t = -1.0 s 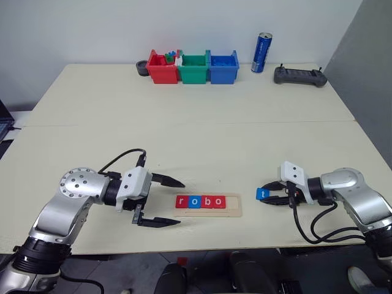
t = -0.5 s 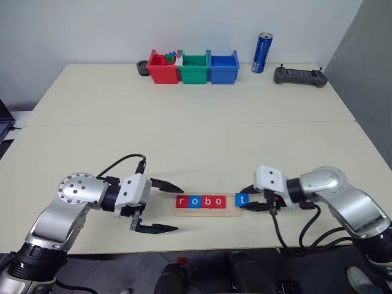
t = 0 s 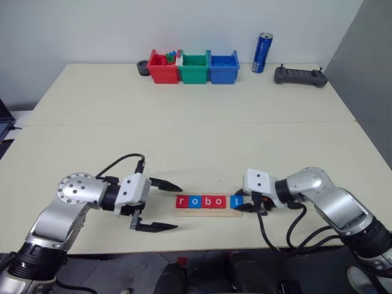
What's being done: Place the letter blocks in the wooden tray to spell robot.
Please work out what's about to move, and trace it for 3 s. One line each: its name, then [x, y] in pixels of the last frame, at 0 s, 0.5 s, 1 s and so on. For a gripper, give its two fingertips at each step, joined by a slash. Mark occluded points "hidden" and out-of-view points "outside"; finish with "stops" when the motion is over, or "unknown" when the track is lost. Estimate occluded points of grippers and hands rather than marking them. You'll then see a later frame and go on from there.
right gripper: [234, 195]/[234, 209] [234, 194]/[236, 204] [235, 193]/[239, 198] [235, 192]/[243, 193] [238, 191]/[244, 200] [243, 189]/[246, 208] [248, 183]/[249, 217]

